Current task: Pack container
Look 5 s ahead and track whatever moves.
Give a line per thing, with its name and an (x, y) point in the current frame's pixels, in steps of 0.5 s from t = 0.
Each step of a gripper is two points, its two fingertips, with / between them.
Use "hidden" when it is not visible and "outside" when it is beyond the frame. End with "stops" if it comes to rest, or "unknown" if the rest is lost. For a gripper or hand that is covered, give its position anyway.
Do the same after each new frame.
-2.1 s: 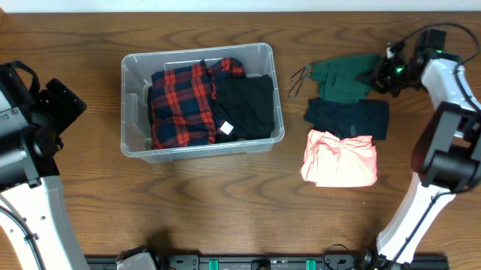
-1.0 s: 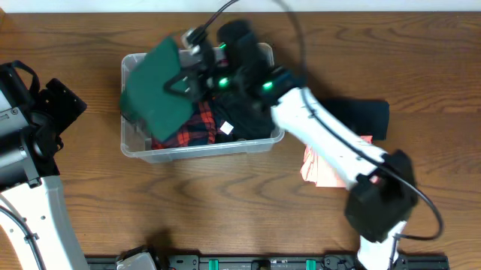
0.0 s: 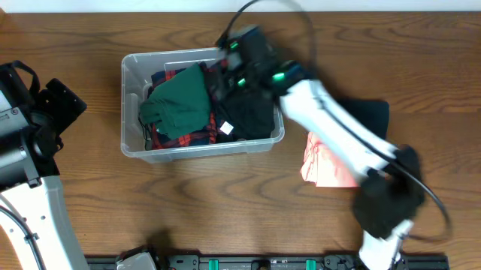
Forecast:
dark navy folded garment: (348, 118) (348, 118) (348, 118) (347, 116) (345, 109) (307, 57) (260, 59) (218, 73) stops
robot's right gripper: (213, 75)/(231, 71) (368, 54)/(396, 67) (384, 103)/(404, 118) (365, 110)/(379, 120) (363, 108)/(365, 109) (338, 38)/(339, 38) (235, 53)/(237, 53) (242, 69)/(244, 69) (249, 40)/(264, 42) (200, 61)/(213, 58) (205, 84)/(219, 82)

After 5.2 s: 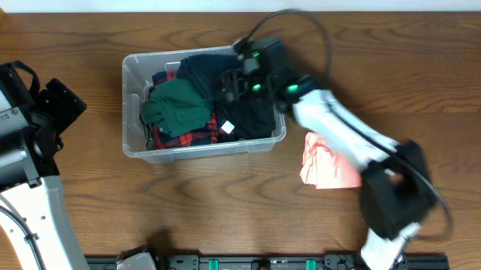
pink folded garment: (338, 161) (338, 161) (338, 161) (338, 161) (319, 129) (297, 90) (262, 79) (233, 100) (235, 102) (235, 104) (234, 107)
robot's right gripper: (216, 81)/(235, 78) (377, 69)/(402, 81) (383, 125)/(403, 138) (349, 151)/(368, 161) (347, 155)/(349, 156) (342, 82)/(343, 82) (267, 68)/(268, 68) (252, 96)/(253, 96) (257, 76)/(270, 78) (227, 69)/(235, 68) (212, 93)/(220, 91)

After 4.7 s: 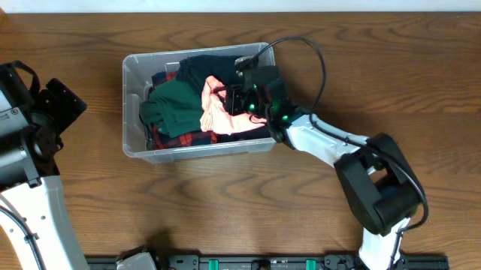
robot's right gripper: (215, 92)/(222, 90) (213, 97)/(229, 93) (293, 64)/(332, 54) (355, 94)/(405, 92) (386, 97)/(441, 102) (377, 136)/(421, 144) (365, 155)/(404, 164) (361, 159)/(398, 168) stops

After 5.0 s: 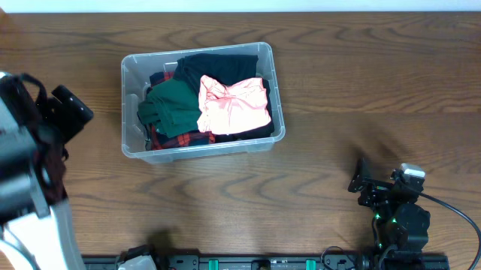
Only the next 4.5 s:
robot's left gripper: (29, 129)/(71, 98) (66, 136)/(114, 120) (105, 159)/(149, 153) (120, 167)/(161, 164) (128, 167)/(168, 165) (133, 167)/(171, 165) stops

